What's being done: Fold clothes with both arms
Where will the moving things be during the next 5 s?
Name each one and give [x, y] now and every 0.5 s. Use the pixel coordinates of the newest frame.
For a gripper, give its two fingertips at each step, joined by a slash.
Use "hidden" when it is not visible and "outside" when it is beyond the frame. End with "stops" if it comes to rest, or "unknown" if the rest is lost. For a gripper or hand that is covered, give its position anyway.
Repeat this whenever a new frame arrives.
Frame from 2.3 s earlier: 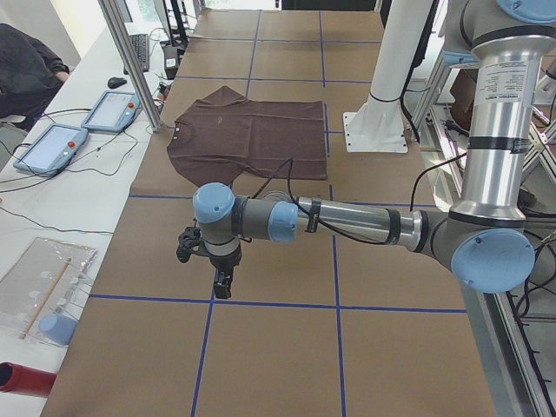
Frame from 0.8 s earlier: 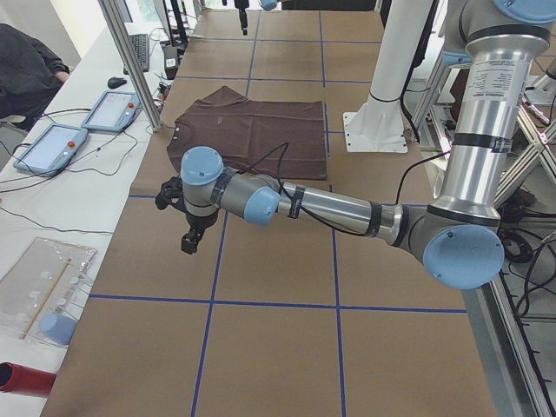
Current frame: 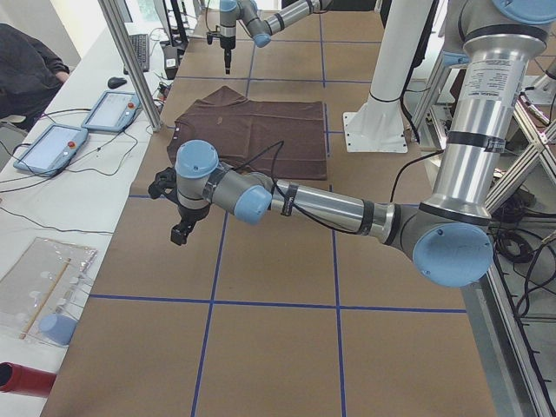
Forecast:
robot's left gripper: [183, 241]/[202, 217] [179, 235]/[198, 212] [179, 234]/[197, 210] [179, 233]/[197, 209] [178, 232]/[197, 209] [178, 232]/[196, 208] [178, 232]/[196, 209] [178, 234]/[196, 210] [177, 235]/[195, 211] [180, 217]/[193, 194] [203, 193]/[208, 173]
robot's right gripper: [229, 75]/[229, 67] [226, 86]/[225, 77] [226, 89]/[226, 80] [227, 90]/[227, 82] [226, 89]/[226, 87] [222, 88]/[222, 88] [219, 95]/[219, 94] [220, 110]/[220, 110] [220, 113]/[220, 109] [222, 107]/[222, 97] [226, 81]/[230, 72]

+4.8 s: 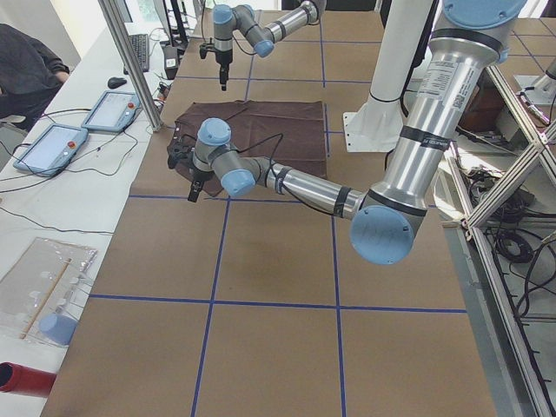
robot's left gripper: [192, 201]/[200, 180] [216, 191]/[218, 172] [216, 195]/[218, 178] [215, 199]/[217, 182] [214, 200]/[216, 184] [214, 197]/[214, 186] [212, 188]/[212, 187] [201, 185]/[201, 184] [196, 176]/[196, 175] [207, 160]/[207, 159] [220, 142]/[220, 141]
robot's right gripper: [225, 92]/[227, 82] [228, 73]/[232, 65] [230, 74]/[233, 65] [231, 76]/[234, 67] stops

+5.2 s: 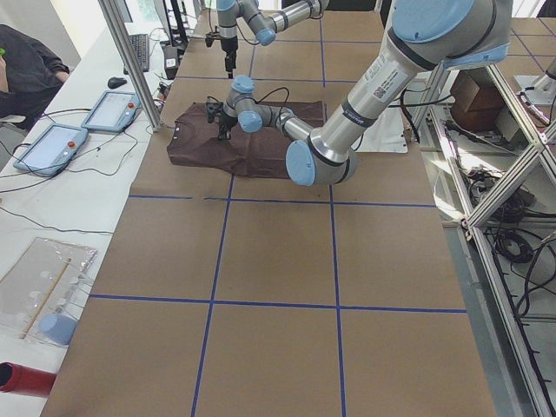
robot's left gripper: [220, 140]/[220, 140] [221, 141]/[220, 132] [235, 145]/[236, 129] [247, 155]/[250, 139] [250, 157]/[253, 140] [250, 155]/[253, 138] [250, 155]/[253, 138] [250, 154]/[253, 137] [251, 154]/[253, 137] [251, 154]/[254, 137] [269, 160]/[269, 142]
robot's right gripper: [232, 79]/[235, 70] [232, 79]/[235, 71] [251, 85]/[255, 77] [296, 97]/[299, 88] [321, 106]/[324, 96] [322, 107]/[325, 98] [322, 104]/[325, 94] [322, 107]/[325, 97] [321, 105]/[322, 102] [320, 102]/[320, 102] [320, 98]/[320, 98]

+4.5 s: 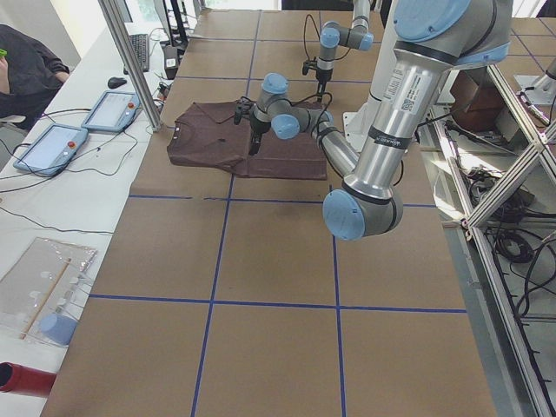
brown T-shirt: [248, 138] [248, 138] [248, 138] [248, 138] [248, 138] [248, 138] [248, 138] [248, 138] [249, 137] [251, 136] [260, 134]
robot's left gripper: [251, 154]/[254, 138] [269, 160]/[269, 142] [307, 171]/[301, 155] [322, 177]/[314, 162] [323, 181]/[315, 167] [323, 180]/[318, 172] [324, 180]/[320, 174] [325, 181]/[320, 173] [324, 180]/[322, 177] [324, 173]/[324, 173] [337, 159]/[337, 159]
robot's right gripper: [320, 102]/[320, 102] [320, 98]/[320, 98] [319, 97]/[319, 97] [317, 96]/[317, 96] [317, 96]/[317, 96] [316, 95]/[316, 95] [316, 95]/[316, 95] [316, 95]/[316, 95] [316, 95]/[316, 95] [315, 93]/[315, 93] [327, 84]/[327, 84]

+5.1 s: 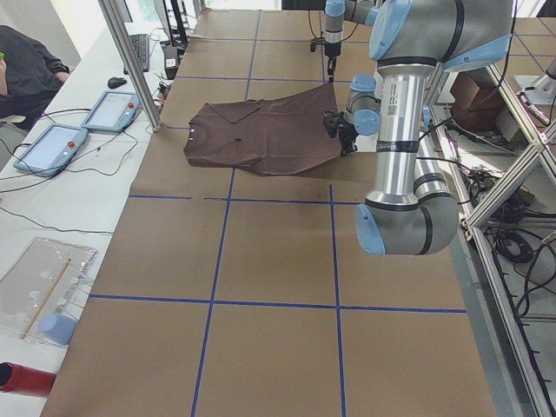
brown T-shirt: [267, 133] [269, 133] [270, 133] [270, 133] [262, 135] [256, 136] [254, 136] stops
robot's left gripper: [342, 156]/[342, 156] [365, 140]/[365, 140] [338, 132]/[338, 132] [299, 133]/[299, 133] [257, 145]/[257, 144] [233, 160]/[233, 160] [224, 159]/[224, 159] [222, 160]/[222, 159] [220, 160]/[221, 150] [222, 155]/[223, 140] [222, 152]/[224, 137]
robot's right gripper: [331, 83]/[331, 83] [346, 70]/[346, 70] [321, 68]/[321, 68] [281, 68]/[281, 68] [250, 77]/[250, 77] [231, 83]/[231, 83] [226, 86]/[226, 86] [226, 88]/[228, 86] [236, 85]/[242, 79] [266, 94]/[272, 87] [278, 102]/[282, 94]

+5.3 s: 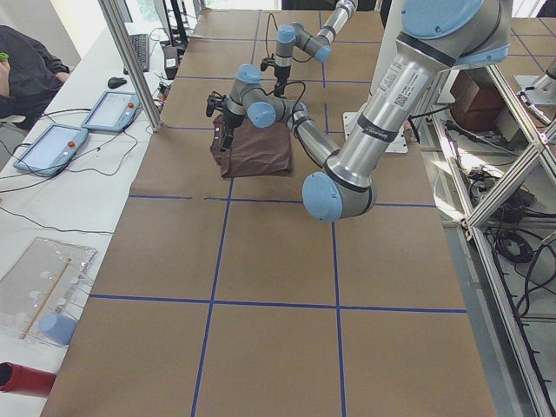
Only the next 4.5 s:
brown T-shirt: [253, 140] [260, 134] [267, 128] [278, 120] [301, 109] [301, 109] [300, 109] [300, 109] [297, 109] [294, 109]
robot's left gripper: [222, 151]/[224, 135] [222, 150]/[224, 134] [222, 150]/[224, 134] [223, 148]/[225, 132] [229, 145]/[229, 128] [276, 140]/[271, 124] [321, 141]/[313, 128] [318, 143]/[310, 132] [312, 141]/[309, 138] [302, 139]/[302, 139]
robot's right gripper: [278, 103]/[282, 95] [278, 101]/[280, 99] [284, 97]/[284, 97] [316, 84]/[316, 84] [343, 81]/[343, 79] [327, 80]/[328, 73] [312, 70]/[314, 64] stops

